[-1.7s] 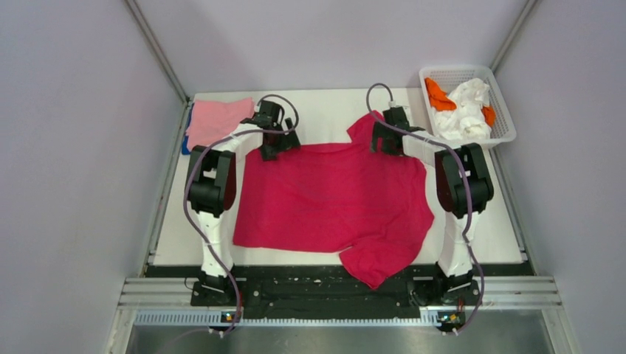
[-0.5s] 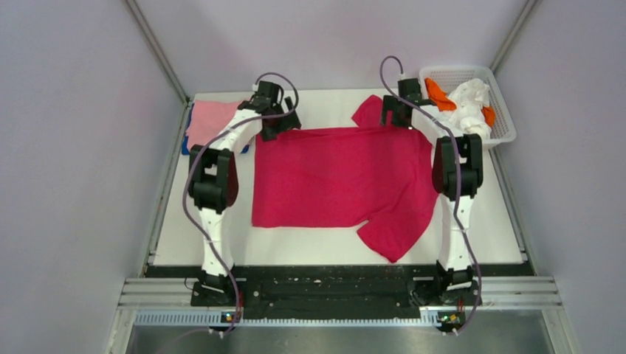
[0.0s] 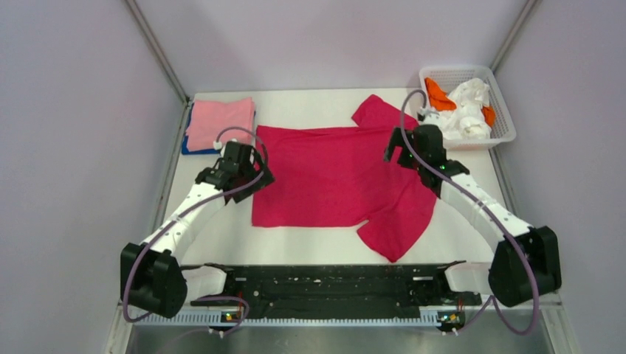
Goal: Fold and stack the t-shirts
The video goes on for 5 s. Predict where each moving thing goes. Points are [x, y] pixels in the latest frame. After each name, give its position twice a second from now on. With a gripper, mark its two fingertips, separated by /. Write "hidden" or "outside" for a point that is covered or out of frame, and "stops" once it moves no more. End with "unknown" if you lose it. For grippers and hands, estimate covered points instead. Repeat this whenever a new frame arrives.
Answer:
crimson t-shirt: [353, 177] [353, 177] [353, 177] [352, 178] [351, 178] [350, 180] [349, 184] [346, 181] [343, 173] [341, 168] [340, 166]
robot's left gripper: [251, 193]/[273, 180] [248, 224]/[261, 215] [254, 223]/[259, 219] [252, 219]/[252, 219] [248, 218]/[248, 218] [249, 218]/[249, 218] [246, 229]/[246, 229] [249, 215]/[249, 215] [248, 197]/[248, 197] [246, 189]/[246, 189] [243, 184]/[243, 184]
robot's right gripper: [386, 150]/[413, 156] [393, 175]/[419, 183] [394, 181]/[421, 189] [387, 195]/[414, 202] [372, 255]/[397, 252] [381, 261]/[390, 259] [390, 273]/[391, 273] [386, 236]/[386, 236] [395, 185]/[395, 185] [394, 154]/[395, 154] [389, 143]/[389, 143]

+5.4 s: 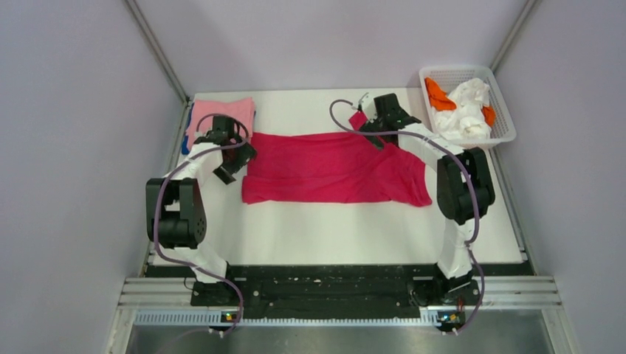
crimson t-shirt: [340, 165] [340, 165] [341, 167] [342, 180] [340, 194] [338, 201] stops
robot's left gripper: [235, 179]/[253, 160] [256, 185]/[274, 168] [253, 186]/[272, 170] [246, 211]/[267, 195] [238, 242]/[260, 223] [234, 210]/[256, 192] [232, 180]/[249, 166] [235, 168]/[245, 159] [236, 174]/[245, 166] [238, 175]/[244, 171] [243, 178]/[243, 178]
robot's right gripper: [382, 140]/[400, 121] [368, 166]/[393, 165] [386, 183]/[411, 190] [393, 205]/[418, 216] [402, 219]/[426, 234] [394, 207]/[417, 220] [383, 161]/[407, 168] [355, 124]/[379, 120] [350, 130]/[373, 124] [349, 132]/[371, 125] [350, 133]/[368, 126]

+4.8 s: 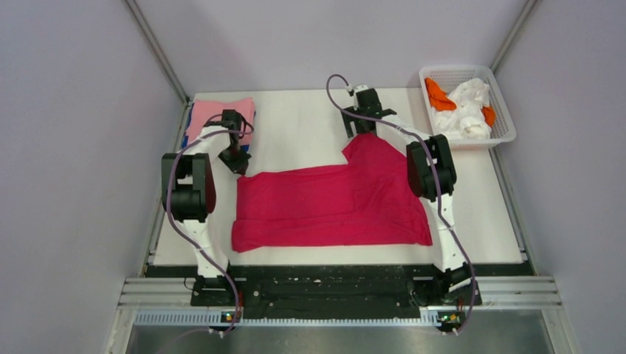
crimson t-shirt: [338, 201] [338, 201] [338, 201] [338, 202] [338, 202] [338, 204] [338, 214] stops
robot's left gripper: [243, 174]/[243, 174] [243, 175]/[243, 175] [235, 183]/[246, 174] [243, 179]/[243, 179] [244, 179]/[244, 179] [243, 184]/[243, 184] [239, 193]/[239, 193] [230, 202]/[230, 202] [229, 221]/[232, 217] [225, 212]/[244, 191] [239, 210]/[259, 192]
robot's right gripper: [349, 132]/[370, 125] [351, 133]/[370, 127] [354, 133]/[372, 128] [356, 134]/[371, 130] [366, 137]/[366, 137] [381, 139]/[381, 139] [398, 162]/[399, 162] [399, 196]/[399, 196] [389, 220]/[397, 220] [368, 204]/[393, 205] [345, 201]/[368, 201]

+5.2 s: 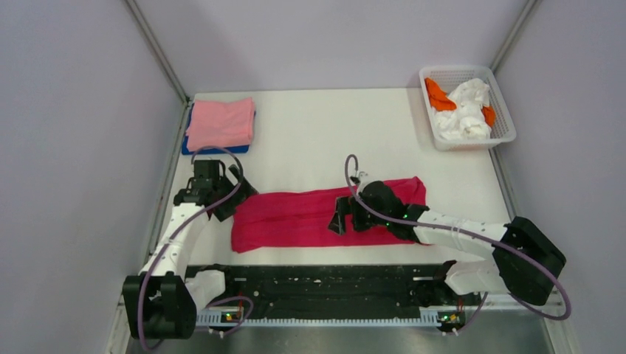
crimson t-shirt: [335, 217] [335, 217] [333, 214] [328, 195] [323, 176] stops
robot's left gripper: [236, 210]/[256, 192] [247, 207]/[266, 190] [258, 216]/[279, 202] [275, 229]/[297, 218] [311, 234]/[334, 223] [319, 225]/[344, 219] [289, 233]/[316, 231] [284, 228]/[310, 225] [270, 239]/[280, 236] [285, 240]/[285, 240] [299, 235]/[299, 235]
robot's right gripper: [329, 226]/[350, 220] [350, 209]/[375, 210] [368, 211]/[391, 223] [365, 154]/[386, 165] [318, 118]/[336, 123] [314, 114]/[334, 115] [355, 160]/[380, 162] [364, 176]/[388, 177] [371, 188]/[396, 190] [377, 189]/[402, 191] [379, 188]/[405, 189]

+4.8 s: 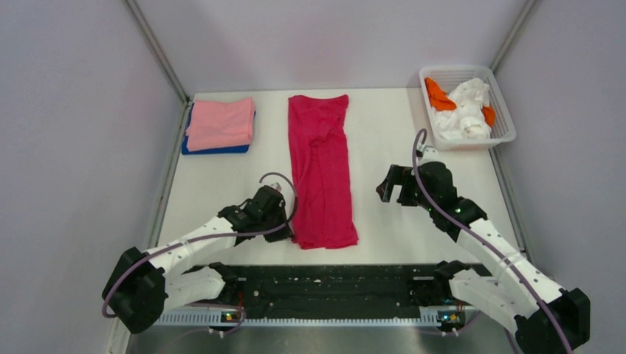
crimson t-shirt: [322, 172] [322, 172] [322, 172] [322, 172] [322, 172] [322, 172] [322, 179] [320, 188] [320, 174] [320, 162] [320, 159]
robot's left gripper: [294, 237]/[294, 237] [314, 229]/[314, 229] [311, 235]/[334, 237] [287, 241]/[313, 242] [296, 243]/[315, 242] [303, 243]/[307, 243] [298, 253]/[298, 253] [292, 266]/[292, 266] [301, 211]/[301, 211] [295, 173]/[295, 173] [296, 165]/[296, 165]
robot's right gripper: [378, 188]/[404, 190] [380, 188]/[406, 189] [381, 190]/[407, 192] [363, 219]/[385, 220] [350, 236]/[367, 238] [350, 237]/[357, 238] [357, 253]/[357, 253] [351, 262]/[351, 262] [344, 211]/[344, 211] [349, 171]/[350, 171] [347, 162]/[348, 162]

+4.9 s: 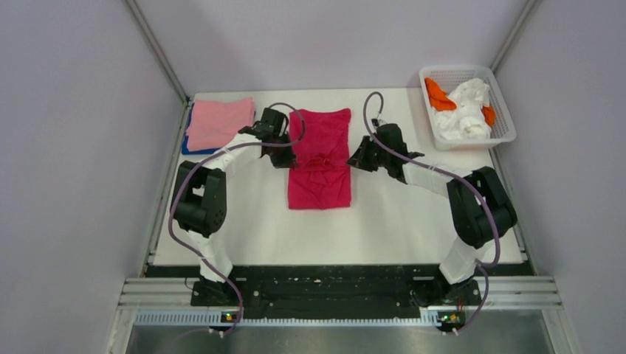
crimson t-shirt: [320, 159] [320, 158] [320, 158] [320, 158] [320, 158] [320, 158] [320, 158] [320, 158] [321, 165] [322, 186] [325, 181]
robot's left gripper: [296, 166]/[296, 166] [277, 158]/[300, 148] [265, 201]/[288, 190] [260, 219]/[284, 207] [262, 218]/[285, 207] [272, 214]/[293, 203] [287, 211]/[299, 204] [297, 202]/[297, 202] [287, 205]/[287, 205] [285, 232]/[285, 232] [286, 190]/[286, 190]
robot's right gripper: [348, 163]/[348, 163] [340, 147]/[359, 152] [320, 182]/[337, 167] [324, 178]/[326, 175] [324, 157]/[327, 153] [337, 156]/[360, 140] [350, 196]/[364, 194] [342, 203]/[347, 203] [349, 207]/[349, 207] [349, 243]/[349, 243] [359, 203]/[359, 203]

